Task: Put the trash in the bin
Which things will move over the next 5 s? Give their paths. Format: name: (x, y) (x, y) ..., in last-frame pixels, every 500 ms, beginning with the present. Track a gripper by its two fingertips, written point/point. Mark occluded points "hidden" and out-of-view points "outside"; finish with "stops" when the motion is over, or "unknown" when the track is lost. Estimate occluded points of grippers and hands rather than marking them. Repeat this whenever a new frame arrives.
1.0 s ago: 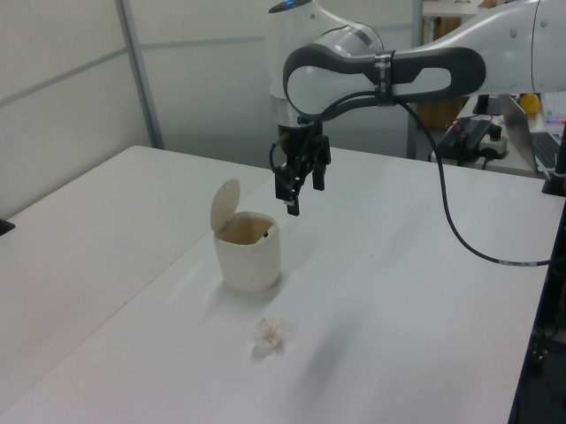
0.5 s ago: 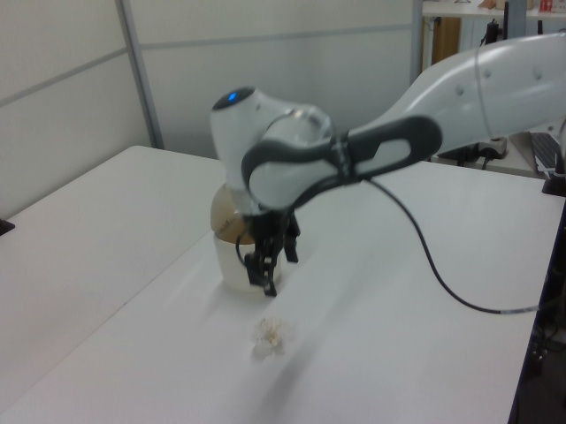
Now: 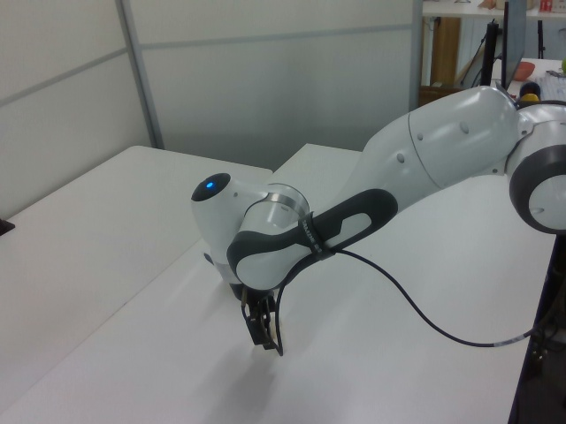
crumpled white paper: (270, 335) (268, 333) (265, 295) (266, 240) (256, 215) (249, 228) hidden hidden hidden hidden hidden
gripper: (274, 311)/(270, 346) (266, 318)/(264, 341) (258, 301)/(258, 306) (280, 219)/(278, 223) (255, 199)/(251, 203) (253, 199)/(241, 213) (272, 206)/(253, 228) (314, 188)/(292, 210) (319, 182)/(295, 203) stops

